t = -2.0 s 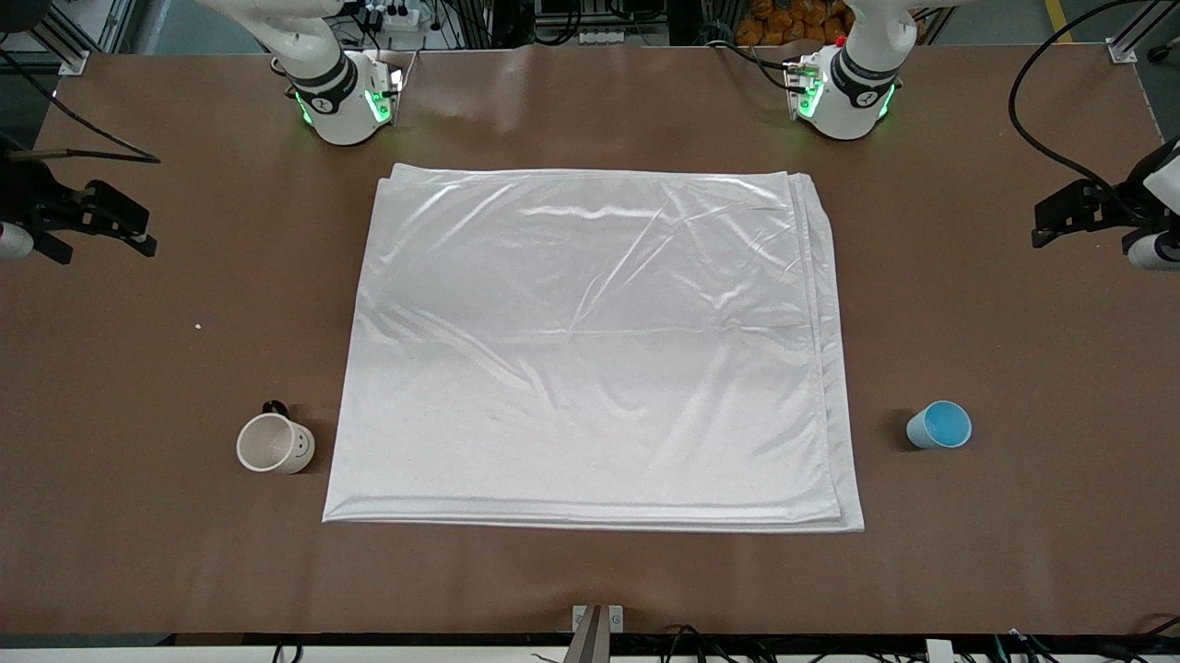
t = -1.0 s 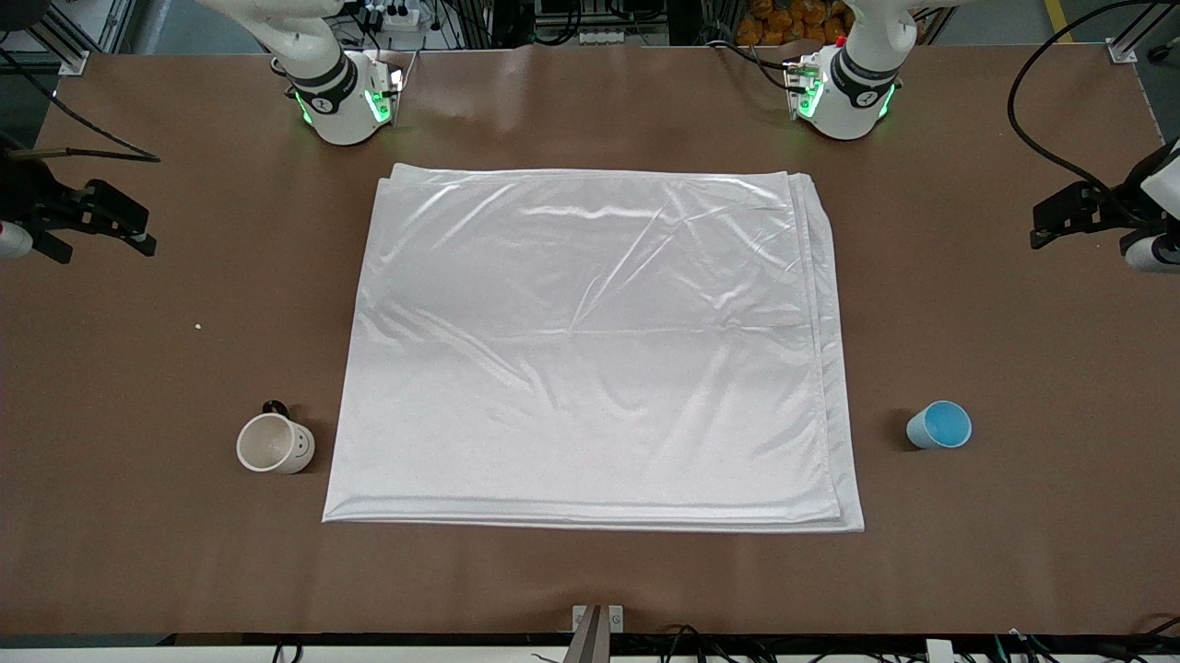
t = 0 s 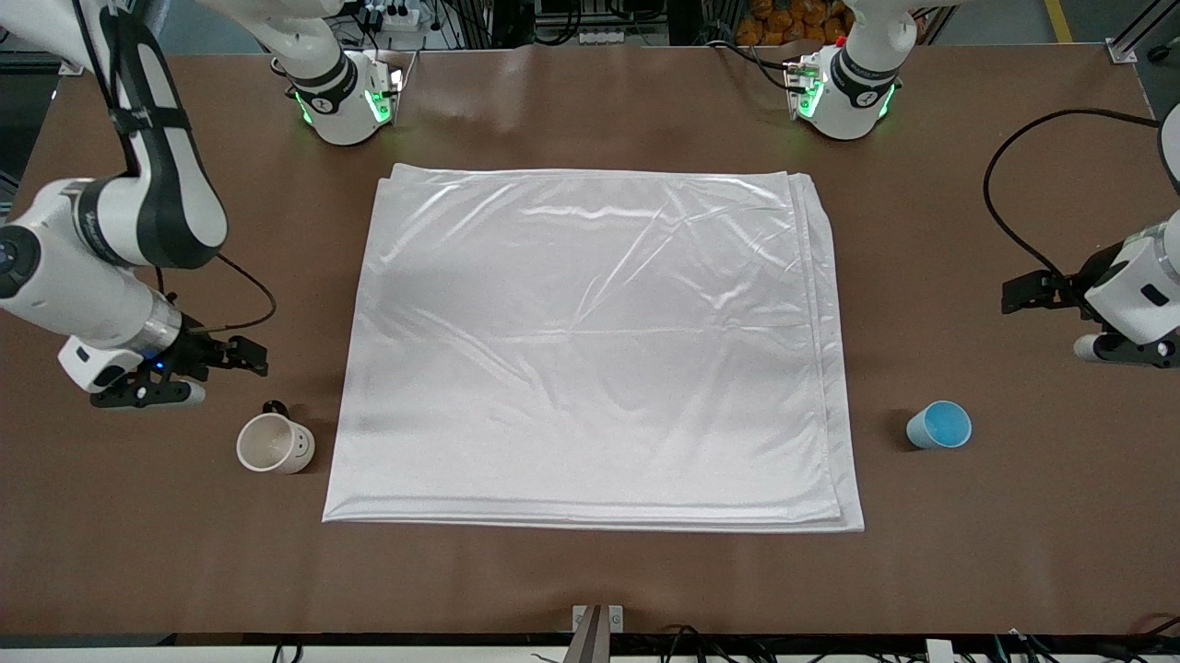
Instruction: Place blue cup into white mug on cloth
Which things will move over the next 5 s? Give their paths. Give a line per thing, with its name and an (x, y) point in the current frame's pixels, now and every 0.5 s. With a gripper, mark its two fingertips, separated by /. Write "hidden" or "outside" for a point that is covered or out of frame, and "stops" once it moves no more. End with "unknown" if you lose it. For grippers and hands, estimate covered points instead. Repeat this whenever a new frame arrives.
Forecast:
white mug: (275, 442) (275, 442) (276, 444) (287, 445) (308, 440) (489, 381) (586, 348) (609, 351) (618, 359) stops
blue cup: (938, 425) (938, 425) (938, 425) (938, 425) (938, 425) (938, 425) (944, 435) (927, 441) (881, 424) (799, 405) (718, 376)
left gripper: (264, 372)/(264, 357) (301, 407)/(302, 392) (298, 414)/(299, 400) (301, 416)/(301, 400) (324, 405)/(326, 389) (505, 354)/(511, 339) (601, 320)/(605, 309) (623, 324)/(626, 312) (628, 327)/(635, 316) (620, 319)/(633, 306) (508, 270)/(520, 249)
right gripper: (1003, 311)/(1003, 296) (979, 355)/(979, 341) (975, 400)/(975, 386) (961, 420)/(961, 407) (948, 429)/(948, 416) (948, 435)/(948, 422) (957, 436)/(957, 424) (938, 440)/(938, 427) (886, 424)/(886, 411) (800, 407)/(799, 394) (717, 378)/(715, 367)

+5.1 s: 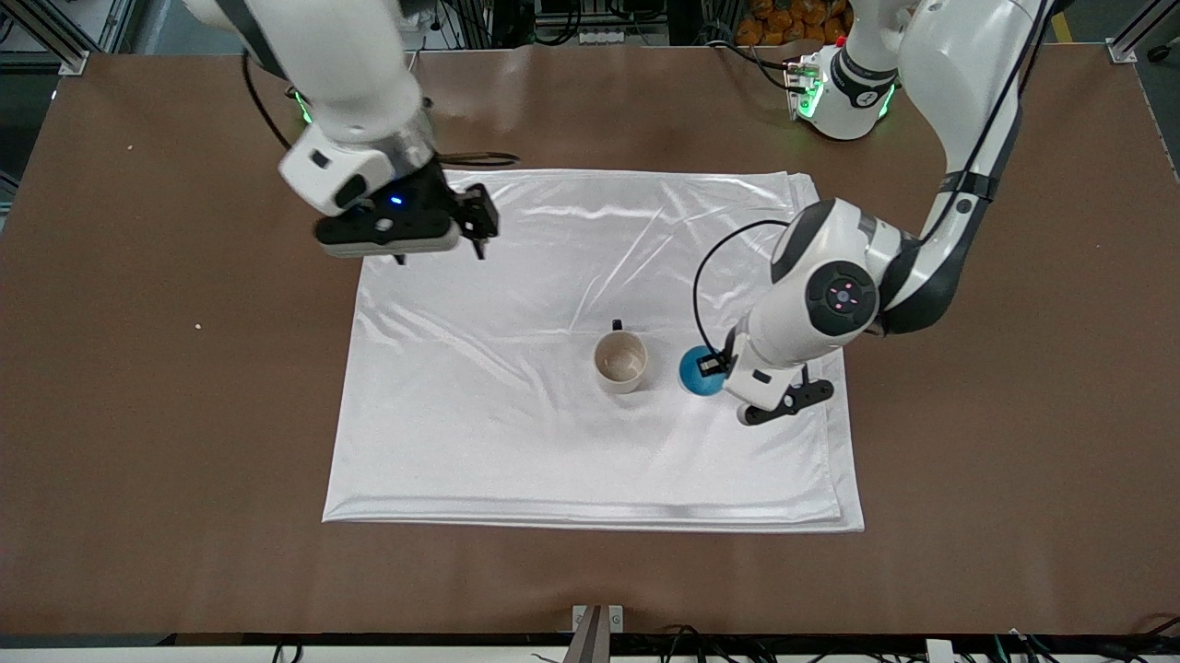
blue cup: (702, 370) (631, 331) (621, 350) stops
left gripper: (481, 258)/(492, 236) (295, 221)/(302, 201) (199, 239)/(203, 225) (181, 254)/(183, 239) (168, 252)/(170, 238) stops
right gripper: (701, 372)/(699, 361) (623, 331)/(625, 320) (618, 344)/(619, 333) (616, 354)/(618, 343) (612, 352)/(614, 341) (643, 385)/(645, 372) (726, 429)/(724, 415) (826, 451)/(823, 436) (920, 440)/(916, 424) (999, 370)/(997, 354) (1048, 280)/(1044, 265)

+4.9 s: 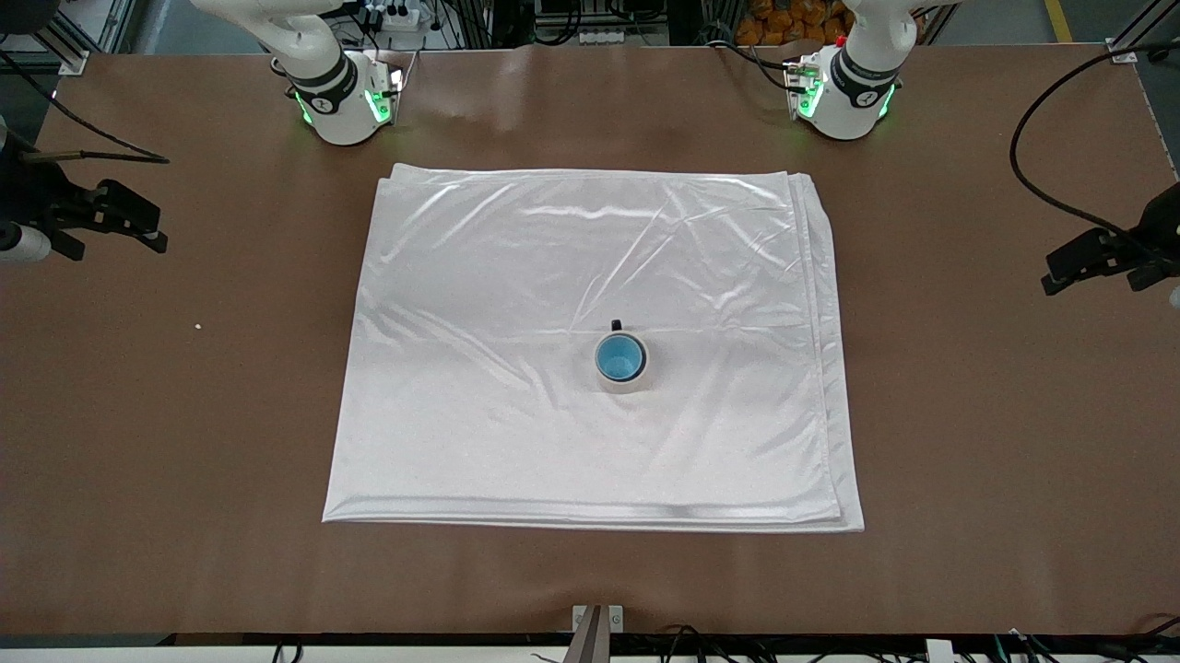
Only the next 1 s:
right gripper: (1047, 293)/(1044, 278) (1049, 227)/(1045, 212) (1044, 217)/(1040, 203)

